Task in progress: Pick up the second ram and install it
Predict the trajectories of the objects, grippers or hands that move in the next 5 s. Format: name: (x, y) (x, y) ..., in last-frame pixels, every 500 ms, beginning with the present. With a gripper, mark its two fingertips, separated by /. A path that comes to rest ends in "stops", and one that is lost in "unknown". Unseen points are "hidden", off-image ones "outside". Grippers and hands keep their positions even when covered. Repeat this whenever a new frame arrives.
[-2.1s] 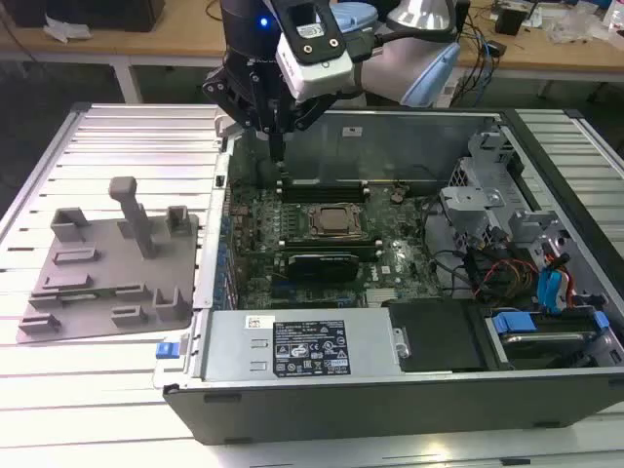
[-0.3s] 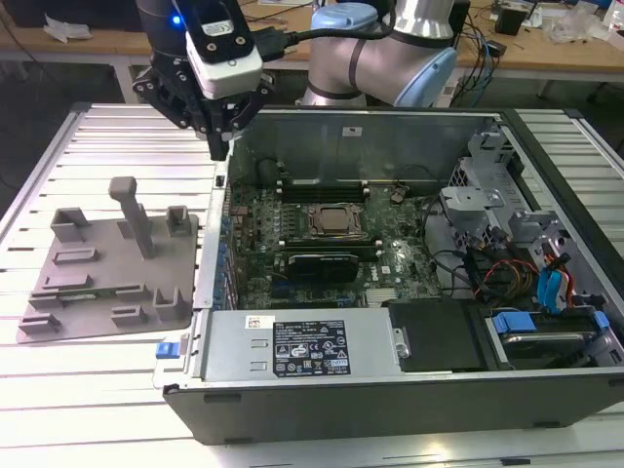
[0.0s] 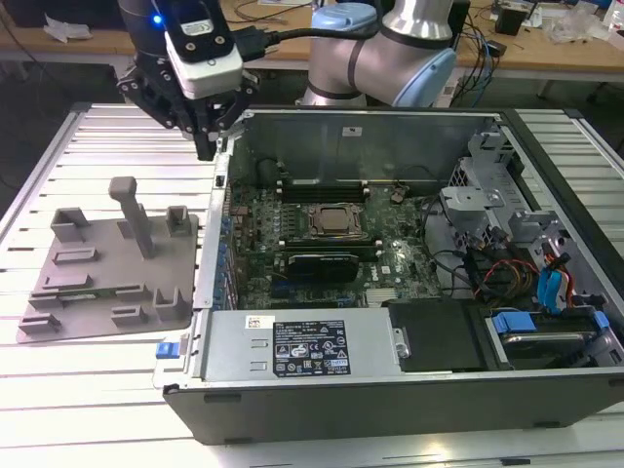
gripper: (212, 155)/(212, 155) (199, 155)/(199, 155) (187, 155)/(187, 155) (179, 155)/(179, 155) (168, 155)/(168, 155) (155, 156)/(155, 156) (141, 156)/(141, 156) (131, 156)/(131, 156) (113, 156)/(113, 156) (108, 157)/(108, 157) (99, 157)/(99, 157)

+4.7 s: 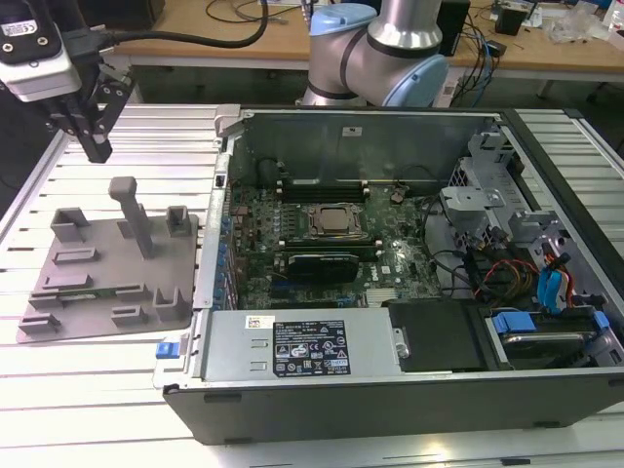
gripper: (106, 157)/(106, 157) (93, 157)/(93, 157) (82, 158)/(82, 158) (73, 166)/(73, 166) (68, 175)/(68, 175) stops

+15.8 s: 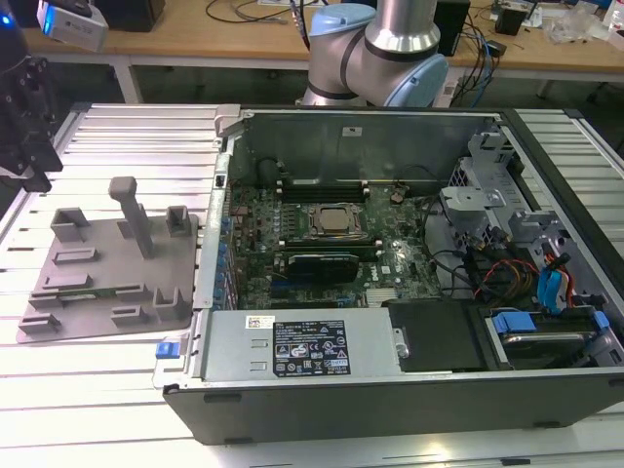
gripper: (57, 170)/(49, 185) (61, 177)/(52, 193) (64, 184)/(56, 199) (66, 189)/(58, 204) (68, 193)/(60, 209) (70, 198)/(63, 214) (73, 204)/(66, 220) (75, 208)/(68, 224) (76, 210)/(69, 226) (78, 214)/(71, 230) (80, 218)/(73, 234)

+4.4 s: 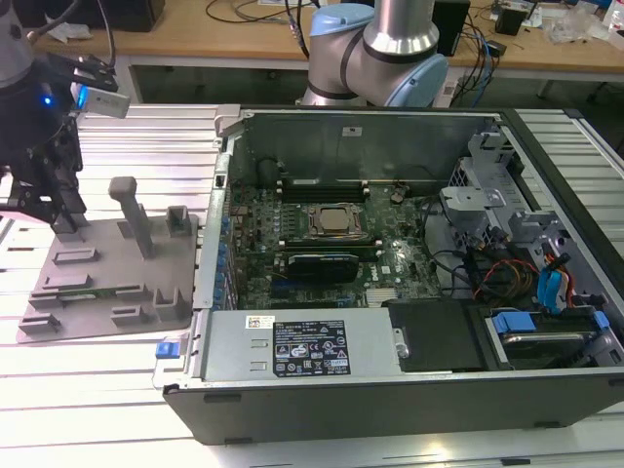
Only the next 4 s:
gripper: (77, 213)/(70, 229) (79, 218)/(72, 233) (81, 221)/(74, 237) (83, 225)/(76, 240) (84, 229)/(77, 245) (84, 239)/(78, 255) (80, 252)/(74, 269) (82, 261)/(75, 277) (84, 266)/(79, 283)

